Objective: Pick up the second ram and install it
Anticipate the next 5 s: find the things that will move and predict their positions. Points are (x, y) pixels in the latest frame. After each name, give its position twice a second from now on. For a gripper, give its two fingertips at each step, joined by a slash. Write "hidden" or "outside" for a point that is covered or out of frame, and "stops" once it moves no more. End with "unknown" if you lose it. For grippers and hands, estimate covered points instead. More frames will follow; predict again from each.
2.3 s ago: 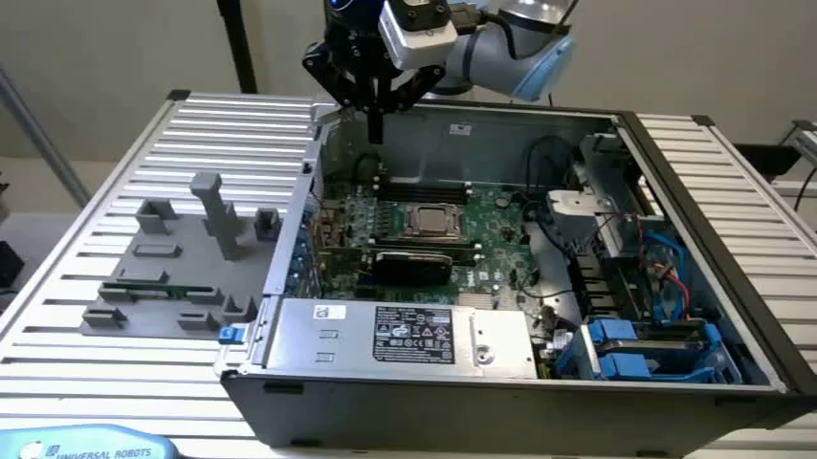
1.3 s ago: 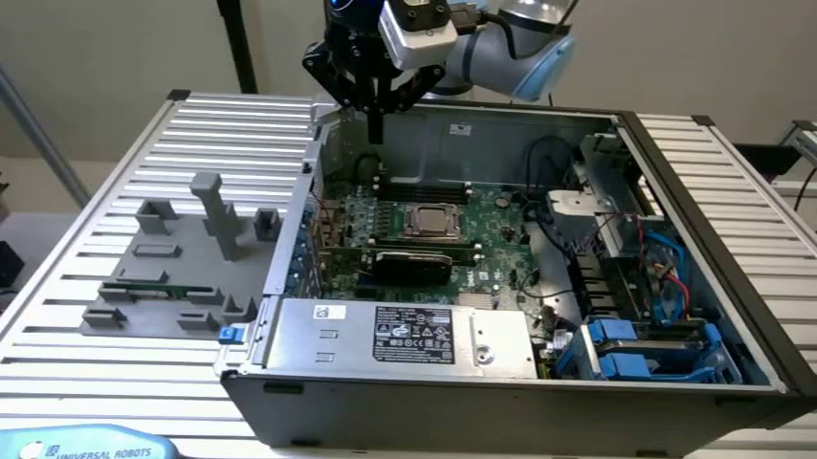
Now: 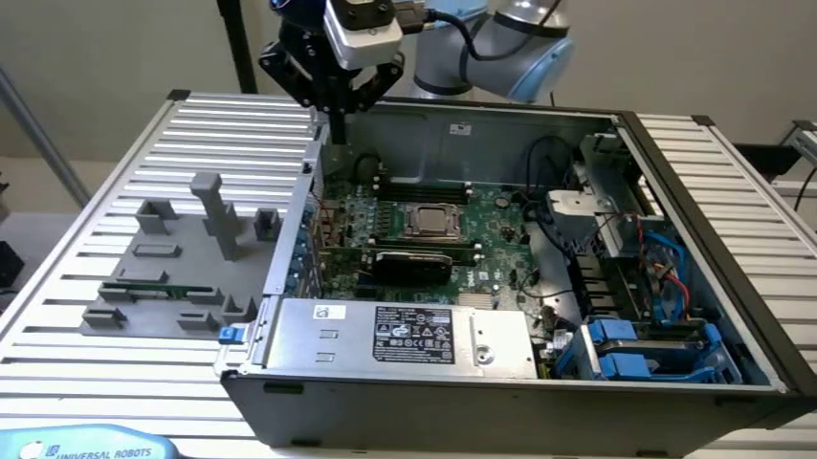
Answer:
gripper: (341, 139)/(341, 139) (319, 140)/(319, 140) (297, 140)/(296, 140) (275, 140)/(274, 140) (252, 141)/(252, 141) (230, 143)/(230, 143) (209, 147)/(209, 147) (188, 151)/(188, 151) (167, 156)/(167, 156) (146, 162)/(145, 162) (134, 169)/(133, 169)

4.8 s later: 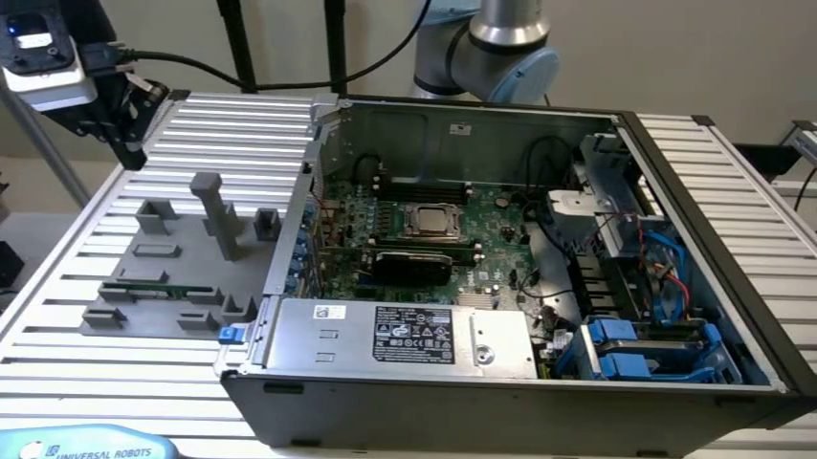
gripper: (137, 166)/(137, 166) (129, 175)/(128, 175) (122, 181)/(121, 181) (119, 182)/(118, 182) (119, 182)/(118, 182) (119, 182)/(118, 182) (119, 182)/(118, 182) (120, 182)/(119, 182) stops

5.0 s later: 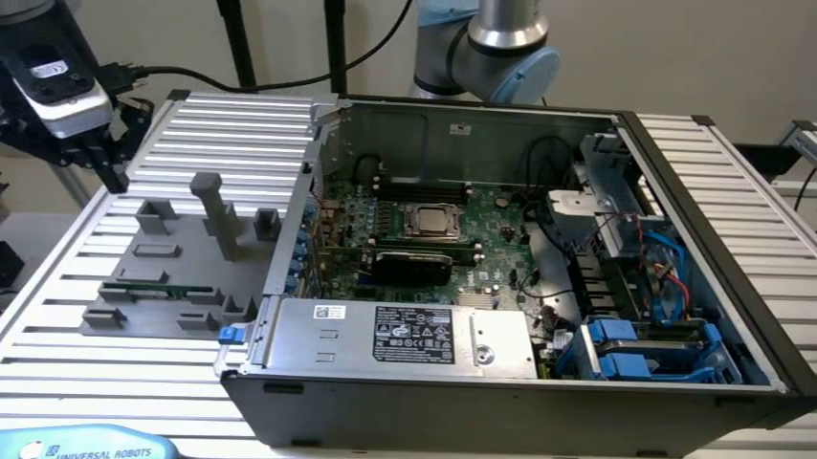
gripper: (121, 188)/(121, 188) (122, 191)/(121, 191) (123, 194)/(122, 194) (123, 196)/(122, 196) (124, 199)/(123, 199) (124, 201)/(124, 201) (125, 204)/(124, 204) (126, 207)/(125, 208) (127, 211)/(126, 211) stops

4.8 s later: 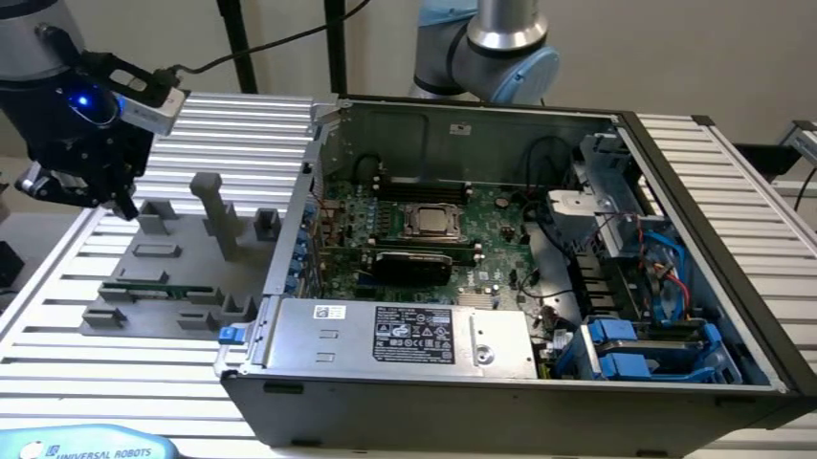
gripper: (128, 215)/(127, 215) (128, 217)/(127, 217) (128, 219)/(127, 220) (128, 222)/(128, 222) (129, 224)/(129, 225) (130, 228)/(129, 228) (132, 233)/(131, 234) (133, 240)/(133, 241) (141, 244)/(138, 249) (148, 243)/(139, 261) (150, 250)/(142, 268)

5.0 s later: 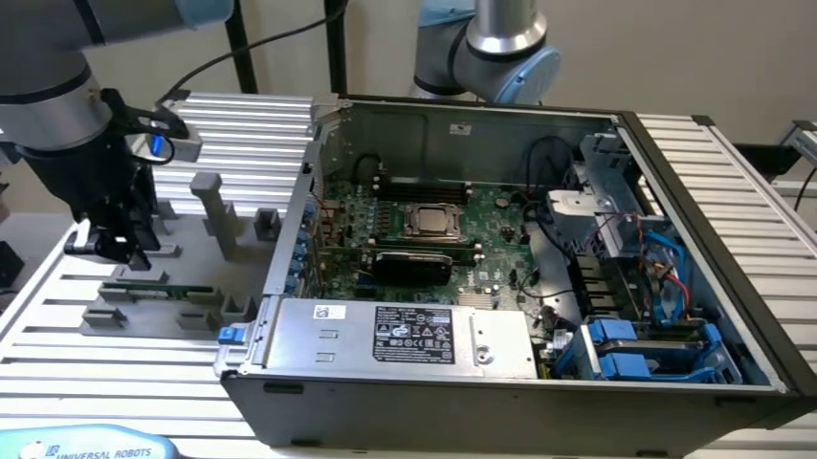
gripper: (150, 250)/(142, 268) (152, 256)/(144, 275) (154, 262)/(147, 281) (156, 268)/(149, 287) (159, 273)/(152, 292) (164, 277)/(157, 296) (168, 278)/(162, 297) (169, 280)/(163, 298) (169, 283)/(163, 301) stops

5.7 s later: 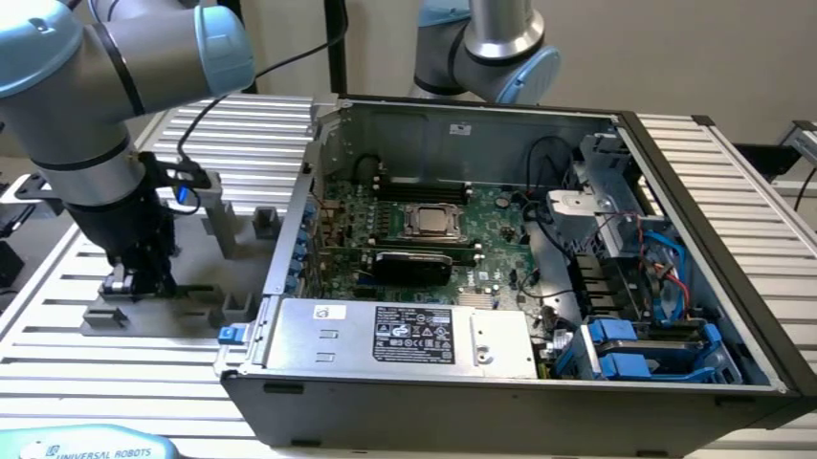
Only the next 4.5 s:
green RAM stick: (157, 291) (157, 291) (157, 291) (155, 286) (151, 279) (146, 267) (139, 255) (132, 242) (128, 229) (128, 218)
gripper: (167, 292)/(166, 294) (166, 292)/(165, 295) (166, 292)/(165, 295) (165, 290)/(164, 293) (159, 280)/(158, 283) (152, 269)/(151, 272) (145, 257)/(144, 259) (139, 244)/(137, 246) (136, 230)/(134, 232) (138, 215)/(137, 218)

